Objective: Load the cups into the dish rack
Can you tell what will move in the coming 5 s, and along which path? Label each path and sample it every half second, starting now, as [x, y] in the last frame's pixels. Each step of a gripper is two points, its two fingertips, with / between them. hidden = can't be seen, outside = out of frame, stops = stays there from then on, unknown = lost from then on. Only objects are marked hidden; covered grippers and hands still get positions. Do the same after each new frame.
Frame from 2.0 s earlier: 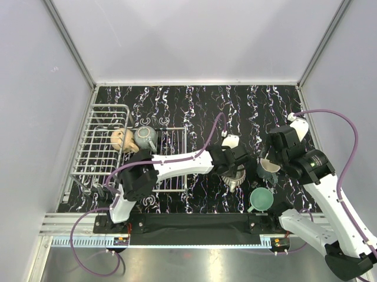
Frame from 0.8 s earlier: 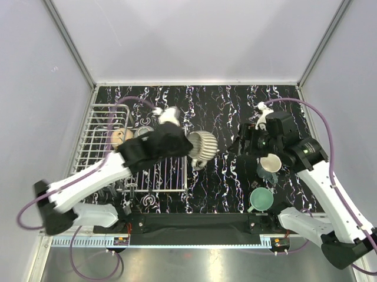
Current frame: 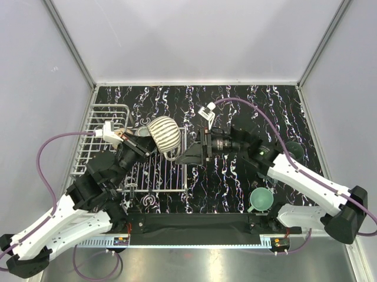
striped mug: [164, 135] [164, 133] [161, 131] [168, 128] [174, 130] [168, 134] [166, 135] [162, 136] stops
tan mug: [123, 140] [123, 140] [123, 140] [123, 140] [123, 140] [123, 140] [122, 140] [117, 140] stops
round gray mug: [145, 137] [145, 137] [145, 137] [145, 137] [145, 137] [145, 137] [144, 137] [140, 136] stops
robot's left gripper: [161, 136]/[161, 135] [164, 135]/[164, 135] [163, 134]/[163, 133] [146, 152]/[157, 143] [131, 150]/[145, 143] [128, 150]/[144, 144] [126, 150]/[142, 144] [125, 151]/[141, 145] [125, 151]/[141, 145] [127, 151]/[143, 145] [134, 151]/[151, 145]
robot's right gripper: [176, 161]/[180, 157] [169, 152]/[170, 151] [166, 150]/[167, 150] [171, 143]/[173, 142] [179, 143]/[182, 142] [173, 144]/[176, 143] [171, 148]/[174, 147] [167, 147]/[169, 146] [166, 148]/[168, 146] [160, 151]/[174, 144] [170, 138]/[187, 133]

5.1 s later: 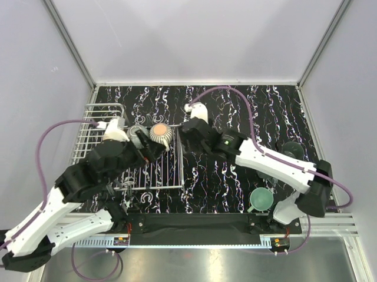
mint green cup: [261, 200] [261, 200] [261, 200] [261, 200] [261, 200] [261, 201] [248, 202] [202, 161] [178, 136] [178, 127] [182, 123]
robot's left gripper: [146, 152]/[164, 146] [177, 157]/[195, 156] [215, 168]/[233, 171] [237, 180]/[252, 186] [244, 193]/[257, 199] [249, 196]/[255, 199] [239, 198]/[239, 198] [197, 159]/[197, 159] [167, 135]/[167, 135] [173, 128]/[173, 128] [179, 127]/[179, 127]
robot's right gripper: [185, 142]/[202, 137] [237, 144]/[255, 144] [269, 130]/[288, 136] [287, 118]/[307, 126] [281, 123]/[302, 130] [278, 126]/[298, 132] [265, 130]/[285, 134] [242, 134]/[260, 135] [213, 135]/[218, 136] [188, 148]/[189, 146] [185, 145]/[185, 142]

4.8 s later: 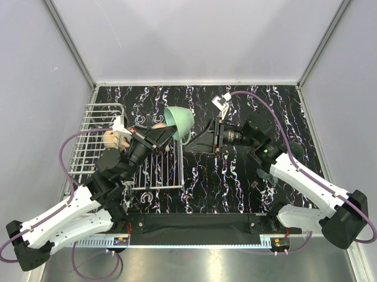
mint green cup: [180, 123] [184, 122] [187, 118] [180, 137] [153, 152] [136, 163] [132, 167] stops
robot's left gripper: [176, 126]/[176, 126] [182, 128]/[182, 128] [170, 147]/[173, 136] [148, 137]/[163, 130] [105, 126]/[127, 118] [91, 128]/[115, 120] [90, 130]/[112, 121] [99, 129]/[121, 121] [112, 126]/[134, 118] [135, 128]/[157, 122] [167, 138]/[189, 136]
robot's right gripper: [186, 148]/[186, 145] [183, 142]/[183, 141] [183, 138]/[183, 138] [199, 142]/[199, 142] [160, 161]/[160, 160] [145, 172]/[146, 171] [142, 174]/[142, 174] [139, 178]/[145, 172] [149, 175]/[161, 164] [207, 155]/[220, 151] [272, 144]/[286, 150]

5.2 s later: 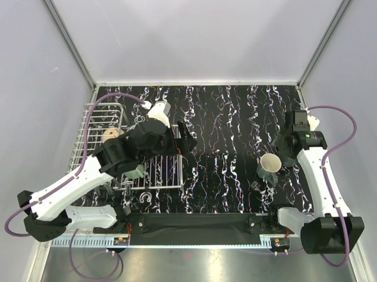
blue-gray mug with cream interior: [269, 167] [269, 167] [268, 166] [266, 163] [251, 165] [226, 171] [224, 172] [223, 172] [223, 172] [223, 172] [213, 165]
robot's left gripper: [174, 142]/[196, 142] [181, 146]/[201, 148] [184, 145]/[204, 147] [187, 146]/[207, 148] [191, 148]/[211, 150] [192, 149]/[211, 150] [192, 153]/[211, 153] [197, 160]/[216, 161] [203, 166]/[218, 167] [211, 167]/[218, 168] [206, 168]/[207, 168]
robot's right gripper: [277, 146]/[290, 154] [277, 157]/[286, 164] [277, 162]/[283, 167] [277, 166]/[277, 167] [263, 164]/[264, 164] [236, 168]/[236, 168] [229, 168]/[234, 169] [227, 160]/[243, 162] [244, 149]/[264, 152] [243, 153]/[262, 155] [231, 156]/[250, 157]

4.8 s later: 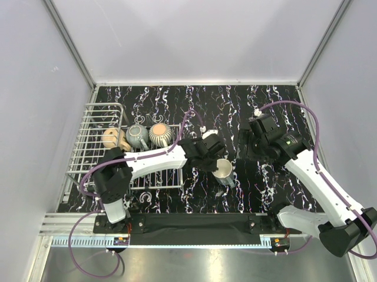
blue-gray mug with cream interior: [223, 172] [192, 150] [173, 148] [164, 141] [162, 138] [160, 135] [162, 133] [169, 131] [164, 152] [154, 159] hidden
robot's left gripper: [214, 169]/[214, 169] [181, 147]/[181, 147] [159, 146]/[160, 146] [151, 139]/[151, 139] [146, 132]/[147, 132] [149, 133]/[149, 133] [152, 132]/[152, 132] [141, 143]/[153, 138] [115, 141]/[130, 135] [100, 139]/[115, 133] [102, 140]/[116, 134]
robot's right gripper: [237, 155]/[256, 157] [211, 152]/[226, 154] [186, 150]/[192, 157] [171, 150]/[178, 158] [163, 150]/[168, 157] [162, 143]/[162, 150] [160, 148]/[160, 150] [164, 148]/[165, 149] [170, 165]/[172, 164] [160, 169]/[162, 168] [156, 171]/[158, 170]

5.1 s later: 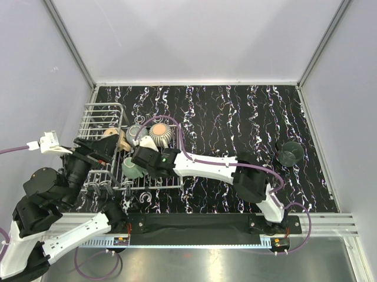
mint green cup: [132, 167] [127, 168] [123, 168] [123, 168] [123, 168] [123, 168] [123, 168] [123, 168] [123, 168] hidden hidden
dark green mug: [290, 153] [290, 153] [290, 153] [290, 153] hidden [290, 153] [290, 153] [288, 153] [267, 153] [231, 170] [224, 177]
robot's left gripper: [102, 140]/[116, 134] [100, 143]/[113, 136] [105, 143]/[119, 135] [114, 141]/[129, 133] [138, 141]/[155, 135] [170, 149]/[186, 146] [174, 151]/[189, 149] [174, 151]/[189, 149] [173, 151]/[189, 150] [178, 150]/[195, 148] [188, 155]/[204, 154]
robot's right gripper: [155, 171]/[158, 170] [152, 175]/[154, 173] [145, 180]/[158, 170] [157, 168]/[173, 159] [239, 132]/[257, 137] [288, 146]/[301, 162] [294, 149]/[305, 166] [294, 153]/[300, 163] [275, 154]/[275, 155] [233, 166]/[234, 166] [230, 171]/[236, 171]

